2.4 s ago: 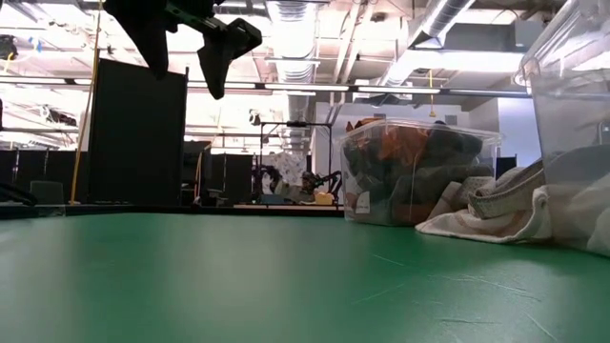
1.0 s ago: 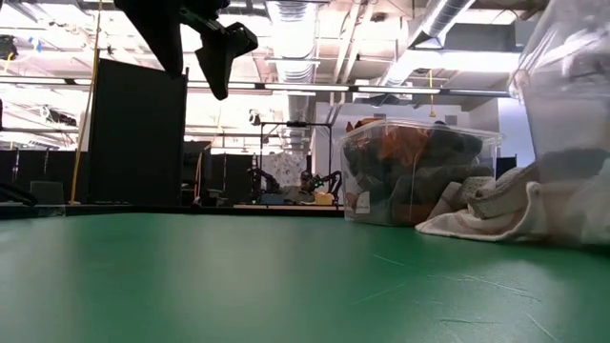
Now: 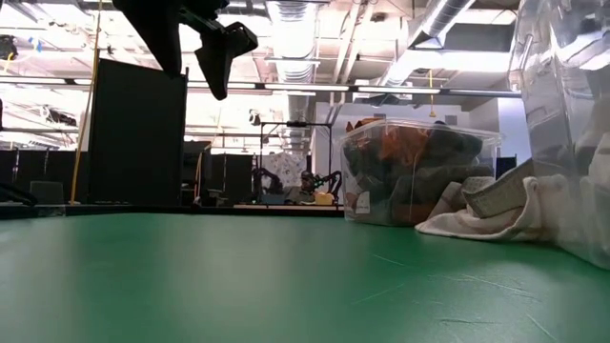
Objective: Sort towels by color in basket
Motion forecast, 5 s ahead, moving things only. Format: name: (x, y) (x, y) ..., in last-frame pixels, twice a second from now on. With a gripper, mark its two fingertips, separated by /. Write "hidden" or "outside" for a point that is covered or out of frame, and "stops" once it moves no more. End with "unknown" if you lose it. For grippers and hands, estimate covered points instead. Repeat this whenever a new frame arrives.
clear plastic bin: (568, 130) (568, 130) (568, 130) (574, 129) (583, 128) (599, 86) (600, 71) stops
grey waffle towel with loop: (534, 185) (534, 185) (534, 185) (537, 184) (541, 182) (543, 181) (543, 181) (543, 181) (543, 181) (545, 180) (536, 179)
left gripper: (174, 77)/(220, 100) (195, 99)/(246, 115) (187, 141)/(242, 151) (175, 159)/(230, 168) (173, 158)/(228, 171) (184, 153)/(238, 166) (262, 121)/(297, 126) (379, 118)/(388, 108) (458, 164)/(463, 154) (505, 190)/(508, 182) (489, 206)/(494, 199)

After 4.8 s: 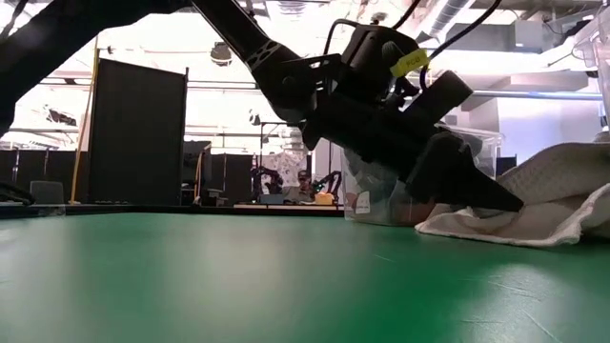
grey waffle towel with loop: (547, 178) (512, 182) (379, 151) (196, 161) (197, 192) (197, 209) (229, 208) (260, 206) (304, 125) (344, 25) (405, 25)
left gripper: (518, 211)/(523, 203) (431, 196)/(437, 191) (299, 48)/(305, 44) outside (217, 100)/(229, 92) (195, 176)/(232, 173) (218, 178)/(245, 175) (241, 180)/(257, 176) (254, 181)/(263, 176) outside outside

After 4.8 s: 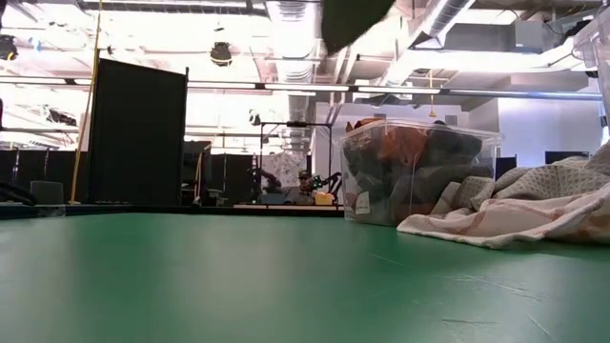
grey waffle towel with loop: (353, 14) (465, 38) (520, 60) (538, 80) (541, 84) (540, 84) (537, 73) (550, 63) (575, 53) (582, 38) (583, 26)

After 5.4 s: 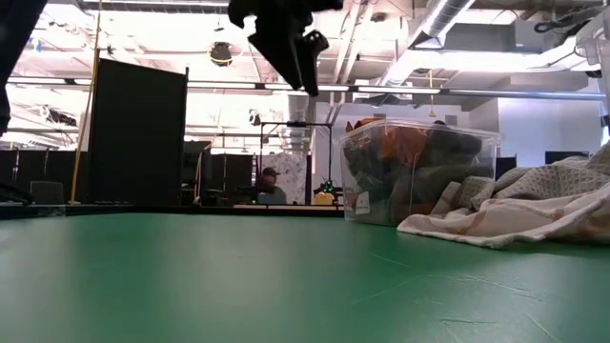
clear plastic bin: (600, 71) (601, 67) (602, 59) stops
grey waffle towel with loop: (583, 16) (575, 13) (564, 9) (564, 9) (564, 9) (564, 9) hidden hidden hidden hidden hidden
left gripper: (297, 90)/(315, 96) (296, 92)/(314, 100) (295, 92)/(314, 99) (298, 119)/(317, 129) (300, 146)/(321, 159) (293, 165)/(317, 178) (305, 163)/(327, 174) (322, 151)/(348, 159) (342, 136)/(370, 140) (361, 147)/(388, 146) (353, 161)/(380, 161)

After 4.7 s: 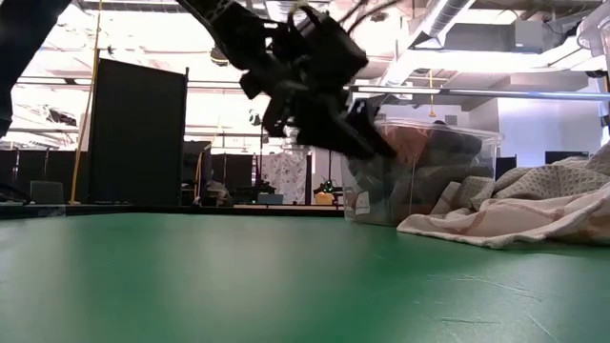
clear plastic bin: (602, 59) (602, 59) (602, 59) (602, 59) (602, 59) (602, 59) (602, 59) (602, 59) (602, 59) (602, 63) (600, 75)
grey waffle towel: (543, 188) (543, 188) (543, 188) (542, 188) (509, 125) (477, 62) hidden hidden hidden hidden hidden
left gripper: (369, 159)/(395, 156) (342, 163)/(371, 164) (316, 167)/(347, 172) (262, 164)/(299, 172) (237, 155)/(277, 165) (227, 148)/(267, 160) (240, 153)/(270, 162) (251, 151)/(275, 160) (257, 143)/(280, 155) (256, 143)/(280, 154) (251, 148)/(278, 158)
right gripper: outside outside (534, 186)/(543, 177) (525, 192)/(532, 186) outside outside outside outside outside outside outside

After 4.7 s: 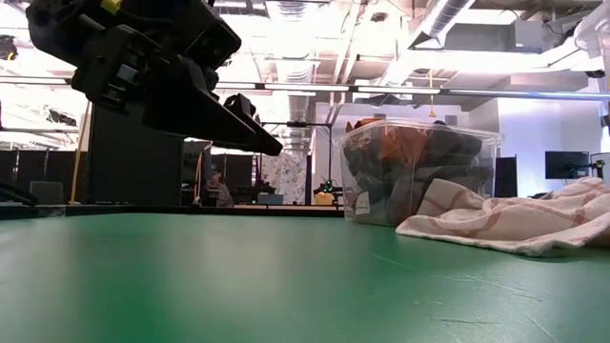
clear plastic bin: (601, 67) (599, 81) stops
white towel with red checks: (515, 218) (515, 218) (515, 218) (515, 218) (515, 218) (515, 218) (515, 218) (509, 217) (480, 204) (483, 163) (502, 129)
left gripper: (254, 143)/(280, 154) (249, 152)/(276, 160) (238, 161)/(270, 167) (226, 170)/(262, 174) (214, 179)/(255, 181) stops
right gripper: outside outside outside outside (483, 173)/(506, 178) (487, 194)/(517, 197) (491, 217)/(527, 216) (488, 218)/(509, 216) (451, 178)/(459, 176) outside outside

